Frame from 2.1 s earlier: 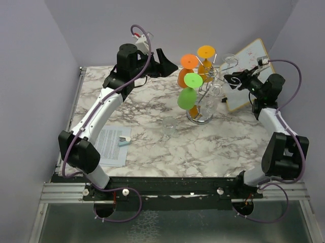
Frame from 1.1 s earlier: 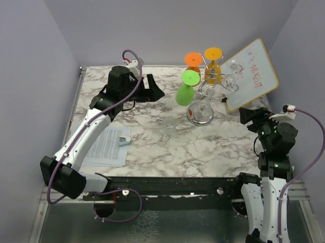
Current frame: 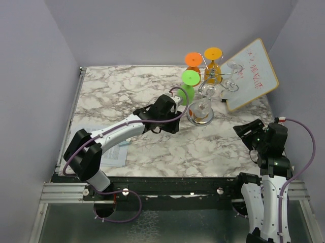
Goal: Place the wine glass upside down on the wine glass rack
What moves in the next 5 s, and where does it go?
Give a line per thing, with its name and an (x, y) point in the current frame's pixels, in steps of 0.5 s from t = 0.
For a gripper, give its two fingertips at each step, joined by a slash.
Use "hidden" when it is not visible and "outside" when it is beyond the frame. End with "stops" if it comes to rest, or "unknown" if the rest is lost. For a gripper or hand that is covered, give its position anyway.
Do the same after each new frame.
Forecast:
clear wine glass: (169, 127) hidden hidden (194, 147) (198, 145) (206, 136) (217, 130) (226, 129) (229, 126) (231, 124) (234, 124)
robot's left gripper: (172, 127)/(179, 130) (174, 130)/(174, 130) (178, 140)/(178, 140) (195, 145)/(195, 145) (201, 146)/(201, 146) (208, 138)/(208, 138) (220, 129)/(220, 129) (227, 127)/(227, 127) (233, 125)/(233, 125) (231, 123)/(235, 125) (212, 118)/(224, 124)
robot's right gripper: (235, 127)/(241, 135) (232, 129)/(237, 138) (225, 135)/(228, 147) (222, 135)/(223, 150) (222, 133)/(220, 150) (221, 132)/(219, 149) (223, 126)/(219, 144) (226, 120)/(221, 137) (228, 116)/(223, 131) (230, 114)/(226, 128) (234, 115)/(233, 128)

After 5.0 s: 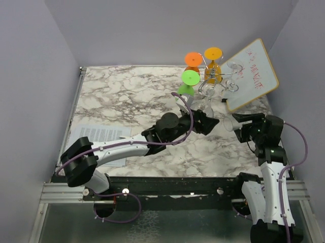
clear wine glass: (235, 124) (247, 101) (246, 90) (241, 91) (234, 92) (229, 89) (227, 90) (231, 93) stops
robot's left gripper: (207, 115)/(219, 120) (185, 104)/(198, 110) (160, 78)/(175, 79) (146, 59)/(161, 57) (149, 59)/(163, 56) (150, 57)/(164, 55) (150, 57)/(164, 54) (150, 60)/(164, 57) (149, 62)/(163, 59) (147, 70)/(162, 67) (138, 87)/(155, 83)
robot's right gripper: (234, 115)/(234, 127) (239, 101)/(246, 108) (236, 95)/(247, 97) (231, 97)/(243, 95) (228, 98)/(239, 94) (221, 96)/(232, 90) (220, 98)/(231, 90) (224, 100)/(236, 94) (224, 99)/(236, 94) (223, 102)/(239, 96) (245, 104)/(265, 108)

